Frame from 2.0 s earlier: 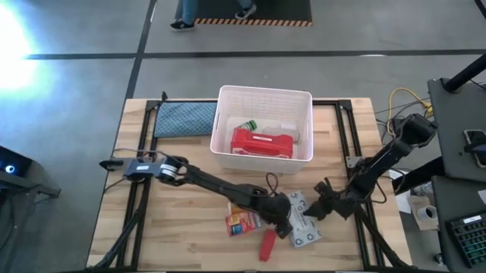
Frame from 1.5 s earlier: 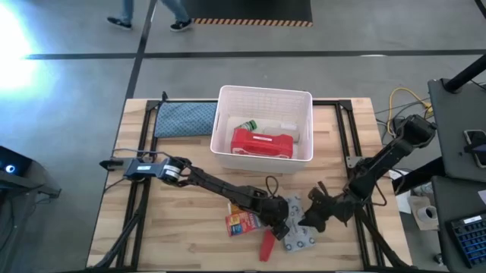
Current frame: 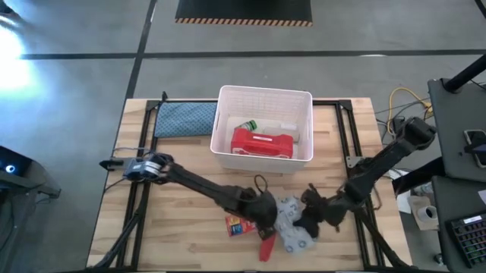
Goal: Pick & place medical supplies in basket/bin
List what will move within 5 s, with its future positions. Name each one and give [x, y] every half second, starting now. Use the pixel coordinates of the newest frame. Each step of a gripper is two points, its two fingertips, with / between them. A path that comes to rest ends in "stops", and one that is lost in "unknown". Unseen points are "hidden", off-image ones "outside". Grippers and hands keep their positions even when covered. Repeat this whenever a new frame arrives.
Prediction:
grey patterned pack: [292, 225] [295, 157] [283, 121] [273, 121] [264, 120] stops
small orange packet: hidden [238, 208] [238, 208] [238, 207] [239, 207] [235, 205] [229, 203] [225, 202] [244, 124] [250, 125] [254, 130]
white gauze roll: hidden [240, 198] [240, 198] [240, 198] [240, 198] [239, 195] [238, 191] [238, 186] stops
robot's left gripper: [265, 212]/[269, 218] [233, 188]/[239, 193] [225, 185]/[231, 190] [221, 195]/[226, 202] [231, 202]/[233, 211] [229, 201]/[231, 210] [223, 199]/[225, 207] [218, 199]/[220, 207] [236, 121]/[241, 129] [233, 111]/[241, 120] [229, 186]/[232, 201]
robot's right gripper: [293, 223]/[294, 220] [299, 159]/[299, 155] [289, 109]/[294, 110] [293, 140]/[299, 130] [307, 168]/[313, 155] [306, 169]/[313, 158] [305, 169]/[313, 158] [306, 165]/[313, 155] [308, 155]/[315, 145] [309, 174]/[315, 163] [306, 184]/[311, 171]

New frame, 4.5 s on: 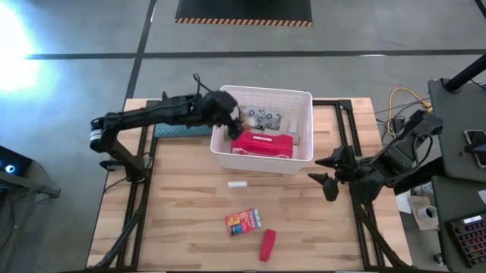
red bandage roll: [267, 245] [267, 245] [267, 245] [267, 245] [268, 245] [268, 245] [266, 221] [268, 124] [264, 130] stops
robot's left gripper: [233, 111]/[241, 120] [229, 186]/[232, 201] [229, 206]/[233, 219] [231, 214]/[234, 227] [220, 234]/[223, 248] [213, 230]/[217, 245] [215, 225]/[218, 239] [220, 209]/[226, 222] [231, 181]/[234, 194] [235, 179]/[237, 192] [240, 180]/[242, 192]
robot's right gripper: [309, 174]/[315, 163] [306, 184]/[311, 171] [305, 202]/[309, 188] [300, 243]/[290, 232] [275, 252]/[264, 243] [277, 243]/[268, 234] [271, 229]/[271, 228] [271, 134]/[273, 131] [283, 132]/[291, 118] [302, 137]/[313, 122] [296, 146]/[307, 131]

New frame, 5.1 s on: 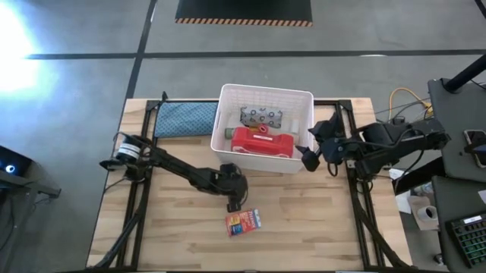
white gauze roll: hidden hidden [243, 130] hidden hidden [233, 124] stops
red and blue packet: [243, 222] [243, 222] [243, 222] [243, 222] [243, 222] [243, 222] [243, 221] [244, 215] stops
robot's left gripper: [241, 184]/[242, 193] [224, 205]/[225, 207] [240, 128]/[241, 130] [234, 94]/[241, 102] [223, 183]/[224, 199] [226, 223]/[230, 235] [231, 231]/[237, 244] [227, 224]/[236, 234] [225, 223]/[234, 233] [227, 219]/[236, 229] [229, 207]/[239, 217]
robot's right gripper: [297, 146]/[308, 131] [299, 144]/[309, 130] [298, 144]/[308, 131] [296, 172]/[303, 157] [291, 199]/[293, 180] [274, 227]/[271, 210] [256, 224]/[253, 208] [251, 220]/[252, 205] [247, 211]/[248, 197] [249, 224]/[248, 210] [247, 224]/[247, 211]

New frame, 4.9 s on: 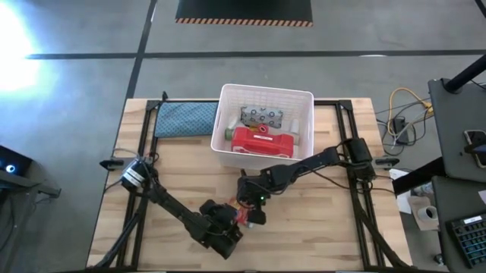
red and blue packet: [241, 213] [242, 209] [239, 206] [233, 172] [264, 108] [268, 121] [269, 127] stops
robot's left gripper: [229, 209]/[238, 219] [230, 205]/[240, 214] [228, 206]/[238, 216] [205, 193]/[216, 203] [201, 164]/[212, 173] [201, 161]/[213, 169] [199, 153]/[210, 164] [192, 144]/[201, 154] [216, 172]/[212, 188] [200, 151]/[198, 164] [191, 155]/[187, 168]
robot's right gripper: [248, 224]/[247, 211] [246, 223]/[247, 215] [245, 214]/[245, 214] [239, 184]/[239, 184] [264, 125]/[265, 124] [277, 126]/[285, 120] [289, 144]/[294, 133] [321, 154]/[322, 144] [310, 186]/[303, 175] [328, 169]/[322, 158] [326, 170]/[319, 160]

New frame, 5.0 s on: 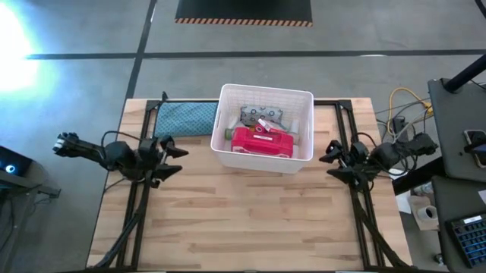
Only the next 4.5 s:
robot's left gripper: [191, 155]/[187, 168] [187, 156]/[184, 168] [186, 155]/[183, 166] [188, 157]/[186, 168] [193, 162]/[191, 173] [194, 164]/[194, 176] [196, 166]/[196, 178] stops
robot's right gripper: [326, 170]/[319, 160] [319, 154]/[315, 145] [315, 157]/[311, 148] [317, 162]/[313, 153] [313, 165]/[311, 155] [317, 161]/[314, 150] stops

